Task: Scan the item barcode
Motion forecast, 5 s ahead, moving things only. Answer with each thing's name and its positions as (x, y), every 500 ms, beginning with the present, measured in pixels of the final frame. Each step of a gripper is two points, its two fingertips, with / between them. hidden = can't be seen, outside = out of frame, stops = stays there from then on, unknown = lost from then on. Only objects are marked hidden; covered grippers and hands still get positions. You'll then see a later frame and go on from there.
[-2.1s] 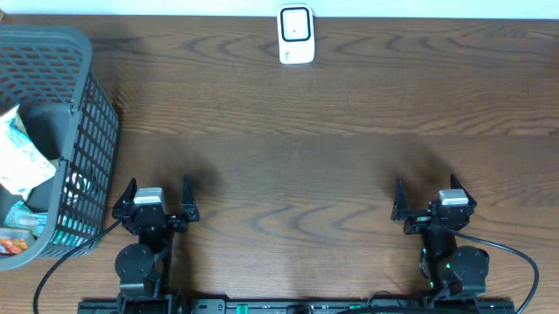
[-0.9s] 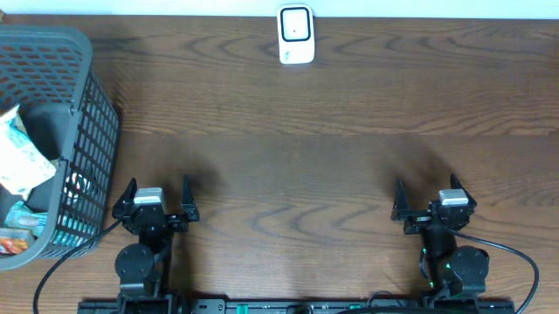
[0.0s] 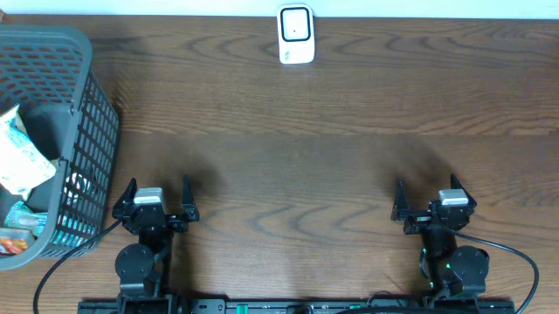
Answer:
robot's left gripper: (137, 180)/(184, 177) (137, 180)/(184, 177) (141, 179)/(188, 178) (204, 180)/(238, 204) (204, 177)/(238, 204) (166, 156)/(210, 178) (131, 116)/(192, 132) (64, 97)/(139, 99) outside/(14, 69) outside outside/(35, 123)

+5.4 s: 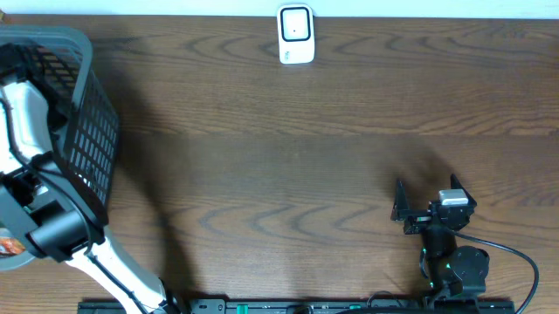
large printed snack bag: (19, 155) (19, 155) (23, 143) (25, 155) (26, 192) (26, 202) (26, 202) (27, 199) (28, 195) (28, 190) (24, 173)
small orange tissue pack: (13, 242) (13, 242) hidden hidden hidden hidden (13, 242) (13, 242) (13, 242) (14, 240) (20, 230)
robot's left gripper: (5, 159)/(40, 133) (11, 154)/(26, 144) (9, 149)/(11, 148) outside outside outside outside/(11, 172) (12, 231)/(25, 190) (34, 213)/(47, 173) (45, 186)/(46, 185) (11, 165)/(11, 163)

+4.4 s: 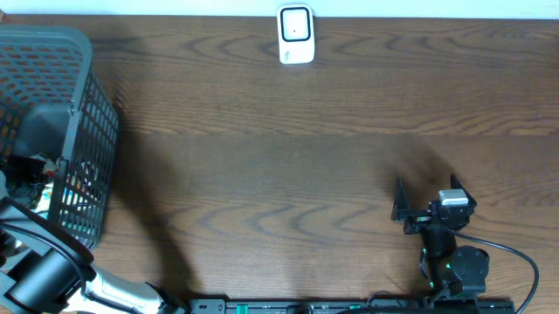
large printed snack bag: (28, 192) (25, 176) (22, 162) (14, 148) (54, 63) (217, 85) (288, 119) (297, 126) stops
small orange tissue pack: (13, 242) (19, 232) (23, 226) (21, 234) hidden (18, 237) (18, 237) hidden hidden hidden hidden
robot's left gripper: (45, 187)/(45, 185) (20, 169)/(20, 168) outside outside (26, 45)/(26, 43) (231, 74)/(232, 73) (288, 120)/(316, 106) (143, 78)/(175, 56) (47, 160)/(69, 120) (52, 170)/(72, 129) (28, 184)/(51, 141)

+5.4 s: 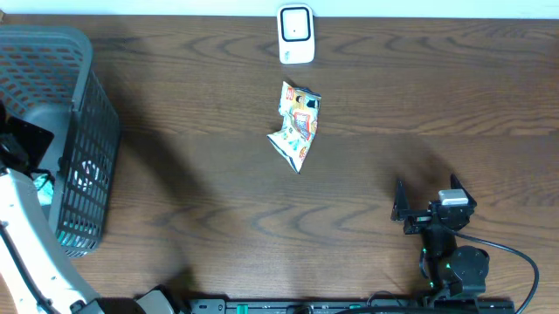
large printed snack bag: (297, 126) (297, 126) (297, 126) (297, 126) (297, 126) (297, 126) (297, 126) (300, 127) (314, 131) (326, 138) (331, 141)
teal packet: (25, 194) (25, 194) (25, 194) (25, 194) (25, 190) (16, 130) (121, 101) (242, 92) (294, 113) (303, 119) (307, 121)
robot's left gripper: (7, 183)/(31, 141) outside/(15, 167) (17, 214)/(23, 178) (28, 209)/(31, 186) (29, 199)/(30, 195) outside (138, 56)/(141, 52) (237, 96)/(241, 95) (296, 116)/(311, 113) (243, 96)/(275, 89) (76, 112)/(110, 83)

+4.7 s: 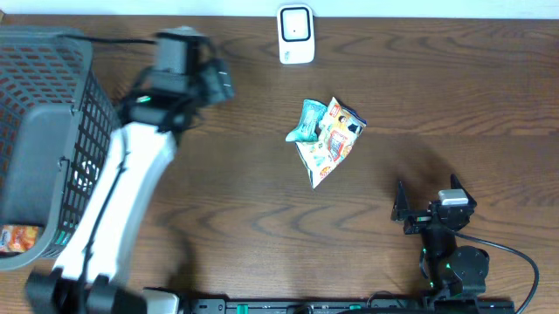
small orange tissue pack: (18, 237) (18, 237) (18, 237) hidden hidden hidden hidden hidden hidden hidden (19, 84)
robot's left gripper: (188, 84)/(224, 73) (62, 139)/(91, 104) (60, 134)/(86, 96) (9, 160)/(30, 117) outside outside/(12, 200) (2, 239)/(14, 205) (19, 241)/(30, 217) (25, 232)/(26, 231) outside (26, 77)/(27, 75)

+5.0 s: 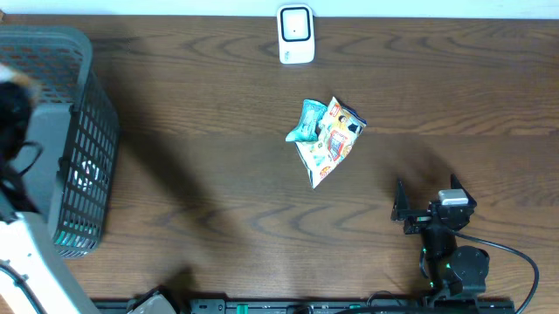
small orange tissue pack: (19, 84) (194, 52) (257, 93) (279, 120) stops
robot's left gripper: (26, 77)/(27, 75) (197, 56)/(198, 56) (257, 95)/(263, 93) (247, 95)/(270, 91) (206, 87)/(251, 80) (131, 94)/(175, 71) (2, 161)/(27, 111) (7, 229)/(21, 179) (24, 250)/(36, 205) (49, 255)/(61, 212) (67, 242)/(71, 226)

